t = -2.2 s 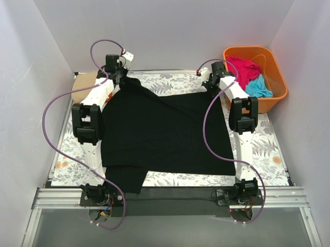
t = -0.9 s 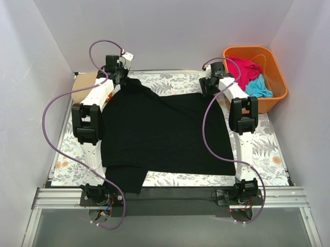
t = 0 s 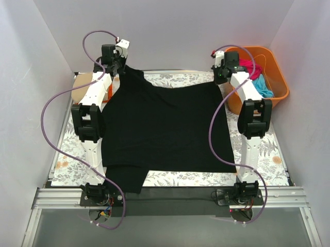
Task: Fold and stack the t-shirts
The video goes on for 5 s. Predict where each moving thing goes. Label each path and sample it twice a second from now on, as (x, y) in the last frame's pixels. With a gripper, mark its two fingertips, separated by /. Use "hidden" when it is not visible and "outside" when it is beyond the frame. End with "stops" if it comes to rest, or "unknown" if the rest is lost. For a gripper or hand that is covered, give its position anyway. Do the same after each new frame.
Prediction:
black t-shirt: (165, 129) (166, 132) (166, 139) stops
robot's left gripper: (122, 67)/(123, 67) (120, 90)/(121, 90) (117, 109)/(118, 110) (117, 128)/(120, 130) (126, 110)/(131, 114) (134, 118)/(136, 119) (132, 117)/(135, 119) (131, 121)/(132, 122) (134, 122)/(135, 123) (138, 133)/(139, 133) (139, 135)/(140, 136)
robot's right gripper: (215, 82)/(216, 82) (217, 89)/(218, 89) (221, 99)/(222, 99) (222, 120)/(226, 114) (215, 109)/(221, 102) (214, 113)/(219, 108) (214, 112)/(220, 106) (213, 111)/(219, 105) (211, 108)/(217, 102) (210, 108)/(216, 103) (209, 111)/(215, 105)

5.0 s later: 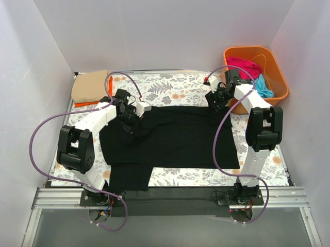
black t-shirt: (166, 141) (166, 141) (164, 137) (163, 134) stops
robot's left gripper: (139, 135)/(140, 136) (138, 131)/(141, 133) (120, 127)/(124, 128) (121, 113)/(126, 114) (118, 115)/(124, 119) (122, 137)/(126, 143) (119, 168)/(119, 176) (119, 175)/(117, 181) (122, 144)/(123, 150) (119, 167)/(118, 173) (117, 174)/(115, 184)
robot's right gripper: (209, 111)/(215, 105) (215, 118)/(219, 114) (216, 118)/(220, 113) (213, 112)/(220, 104) (209, 121)/(215, 112) (218, 150)/(221, 142) (223, 161)/(226, 152) (223, 160)/(226, 152) (219, 145)/(221, 138) (226, 165)/(228, 156) (230, 158)/(230, 157)

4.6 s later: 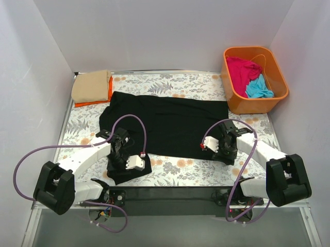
black t-shirt: (163, 134) (163, 133) (162, 131) (162, 130) (162, 129) (163, 130) (163, 126) (165, 120) (165, 118) stops
robot's left gripper: (117, 172)/(116, 180) (118, 172)/(114, 186) (117, 172)/(116, 176) (123, 168)/(123, 169) (122, 160)/(122, 161) (120, 160)/(120, 162) (116, 136)/(116, 137) (117, 107)/(118, 108) (123, 100)/(123, 101) (117, 101)/(123, 106) (117, 131)/(121, 133)
robot's right gripper: (227, 164)/(229, 155) (230, 157)/(230, 156) (230, 157)/(230, 156) (227, 152)/(228, 151) (229, 144)/(230, 143) (232, 148)/(232, 147) (233, 137)/(234, 136) (231, 120)/(231, 119) (230, 120)/(231, 117) (220, 114)/(224, 106) (218, 126)/(221, 122)

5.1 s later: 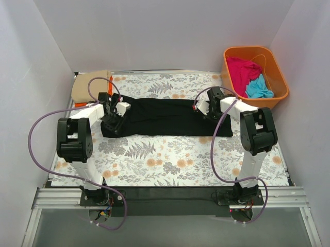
black t-shirt: (166, 117) (168, 125) (171, 129) (171, 129) (171, 129) (171, 129) (171, 129) (171, 129) (172, 129) (173, 129) (175, 126)
robot's left gripper: (116, 132)/(121, 134) (108, 148)/(112, 150) (108, 125)/(115, 129) (132, 133)/(137, 136) (135, 135)/(140, 137) (136, 134)/(141, 135) (139, 132)/(140, 132) (151, 110)/(154, 111) (141, 115)/(148, 117) (135, 125)/(140, 126) (150, 96)/(157, 98)
robot's right gripper: (219, 127)/(221, 123) (227, 138)/(229, 133) (228, 130)/(233, 124) (223, 134)/(228, 129) (223, 134)/(228, 129) (223, 134)/(228, 129) (223, 134)/(227, 130) (223, 135)/(227, 130) (221, 137)/(225, 133) (218, 146)/(221, 141) (192, 158)/(193, 153)

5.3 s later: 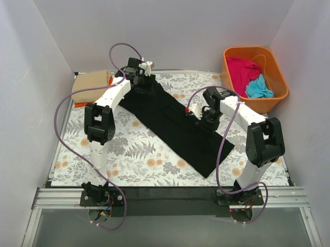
black t-shirt: (175, 126) (175, 126) (173, 128) (170, 126) (168, 124) (167, 122) (167, 120) (168, 117) stops
robot's left gripper: (148, 93)/(155, 94) (146, 108)/(151, 108) (153, 102)/(159, 102) (156, 94)/(164, 95) (154, 89)/(161, 90) (156, 106)/(159, 107) (158, 99)/(163, 99) (153, 85)/(160, 86) (140, 138)/(142, 148) (149, 159)/(147, 169) (149, 160)/(147, 168)
robot's right gripper: (206, 139)/(208, 134) (211, 143)/(212, 141) (197, 156)/(197, 154) (178, 154)/(178, 152) (182, 153)/(183, 150) (180, 158)/(181, 156) (180, 151)/(181, 150) (180, 139)/(182, 132) (199, 160)/(198, 152) (189, 164)/(187, 157) (191, 166)/(187, 157)

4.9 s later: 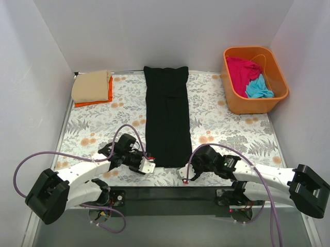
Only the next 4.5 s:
black t-shirt: (168, 117) (168, 117) (168, 117) (167, 117) (166, 117) (166, 117) (166, 107) (166, 102) stops
robot's left gripper: (150, 160)/(147, 168) (149, 160)/(147, 168) (149, 162)/(147, 169) (149, 164)/(149, 165) (147, 167)/(147, 169) (147, 163)/(147, 164) (150, 113)/(150, 114) (150, 99)/(151, 102) (143, 96)/(146, 104) (148, 123)/(149, 131)
robot's right gripper: (190, 166)/(187, 157) (193, 169)/(189, 159) (193, 169)/(190, 163) (190, 164)/(190, 163) (190, 167)/(189, 165) (191, 159)/(191, 158) (185, 116)/(185, 115) (183, 104)/(183, 97) (187, 98)/(188, 85) (187, 133)/(186, 121)

